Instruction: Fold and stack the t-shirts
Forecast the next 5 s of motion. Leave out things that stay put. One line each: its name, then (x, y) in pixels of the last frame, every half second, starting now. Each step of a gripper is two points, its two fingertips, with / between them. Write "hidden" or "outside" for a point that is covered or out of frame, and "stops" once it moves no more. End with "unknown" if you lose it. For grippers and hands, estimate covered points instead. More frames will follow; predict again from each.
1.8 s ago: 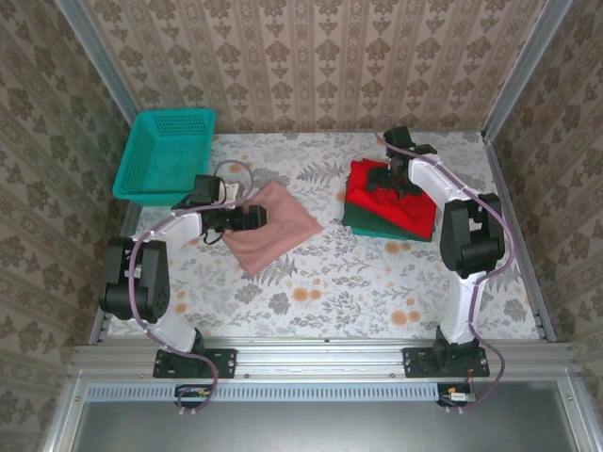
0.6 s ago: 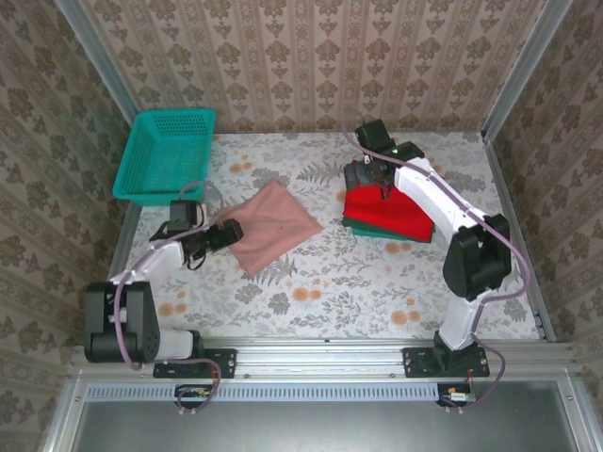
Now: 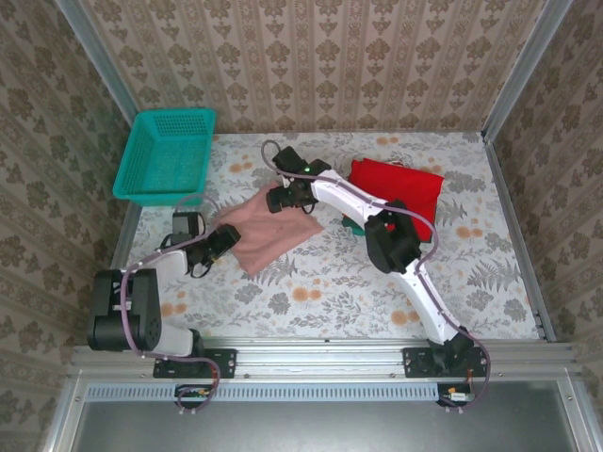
pink folded t-shirt: (267, 227) (268, 230) (276, 236) (281, 239) (294, 238) (302, 231) (302, 238) (299, 244) (308, 228) (337, 202) (363, 179)
robot's left gripper: (221, 250)/(237, 236) (226, 247)/(232, 241) (237, 239)/(248, 231) (241, 238)/(247, 234) (272, 247)/(273, 247) (279, 226)/(280, 225) (274, 235)/(276, 234) (264, 241)/(273, 235) (248, 233)/(257, 226) (252, 226)/(261, 218) (279, 210)/(288, 204)
robot's right gripper: (276, 205)/(301, 199) (280, 219)/(301, 216) (295, 232)/(318, 232) (294, 231)/(308, 231) (300, 225)/(303, 225) (313, 212)/(316, 212) (324, 230)/(327, 230) (325, 241)/(328, 241) (312, 198)/(315, 197) (358, 167)/(361, 167) (365, 138)/(368, 138)

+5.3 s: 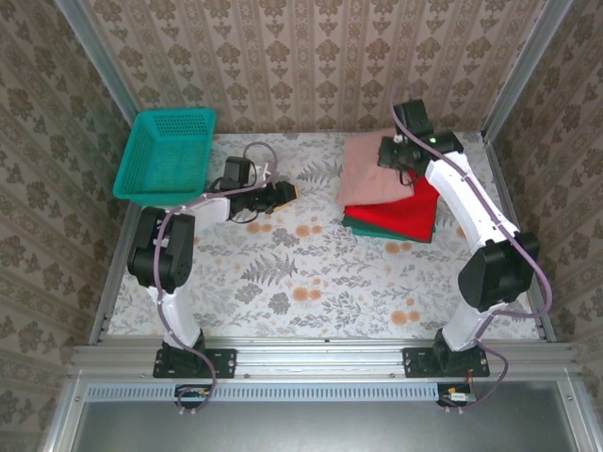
pink folded t-shirt: (375, 169) (383, 186) (389, 188) (388, 188) (389, 188) (390, 192) (390, 196) (389, 195) (393, 192) (395, 190) (412, 176)
red folded t-shirt: (393, 200) (392, 200) (392, 200) (392, 200) (392, 200) (392, 200) (391, 201) (391, 200) (392, 199) (395, 197) (413, 184)
dark green folded t-shirt: (389, 205) (389, 205) (389, 205) (389, 205) (389, 205) (389, 205) (389, 205) (389, 205) (391, 205) (395, 203) (412, 190)
teal folded t-shirt: (390, 210) (390, 210) (390, 210) (390, 210) (390, 210) (390, 210) (390, 210) (390, 210) (392, 210) (395, 207) (413, 195)
robot's left gripper: (289, 202)/(298, 196) (300, 195)/(311, 190) (342, 197)/(355, 196) (345, 198)/(354, 198) (349, 196)/(353, 196) (355, 194)/(355, 194) (346, 214)/(355, 213) (291, 197)/(316, 197) (226, 224)/(254, 221) (219, 234)/(247, 230) (217, 238)/(246, 233)
robot's right gripper: (389, 156)/(391, 156) (412, 189)/(414, 190) (419, 192)/(421, 193) (418, 196)/(421, 197) (417, 192)/(425, 195) (420, 187)/(435, 193) (416, 178)/(441, 184) (385, 197)/(411, 202) (395, 190)/(428, 195) (379, 183)/(413, 184) (386, 196)/(418, 194)

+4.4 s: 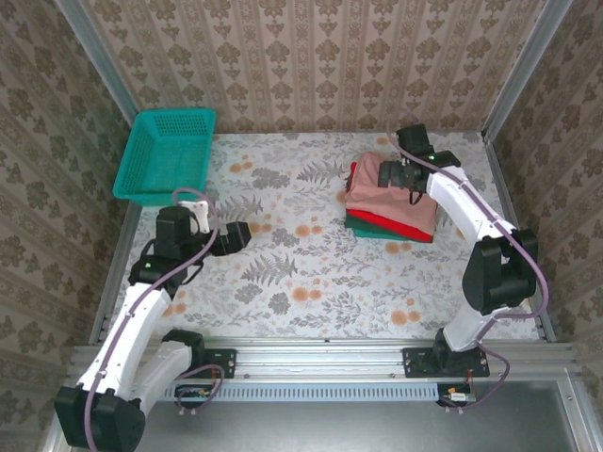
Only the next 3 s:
pink folded t-shirt: (391, 193) (409, 179) (427, 165) (445, 152) stops
red folded t-shirt: (392, 200) (410, 186) (427, 173) (445, 160) stops
dark green folded t-shirt: (391, 205) (409, 192) (426, 180) (444, 167) stops
teal folded t-shirt: (392, 210) (409, 197) (426, 184) (444, 171) stops
robot's left gripper: (218, 232)/(247, 228) (218, 238)/(246, 233) (214, 237)/(243, 232) (213, 231)/(242, 226) (177, 222)/(212, 214) (172, 243)/(206, 238) (182, 228)/(213, 226)
robot's right gripper: (387, 179)/(422, 182) (379, 199)/(412, 197) (413, 175)/(445, 172) (435, 158)/(467, 154) (423, 151)/(457, 149) (414, 216)/(449, 218) (411, 211)/(443, 215)

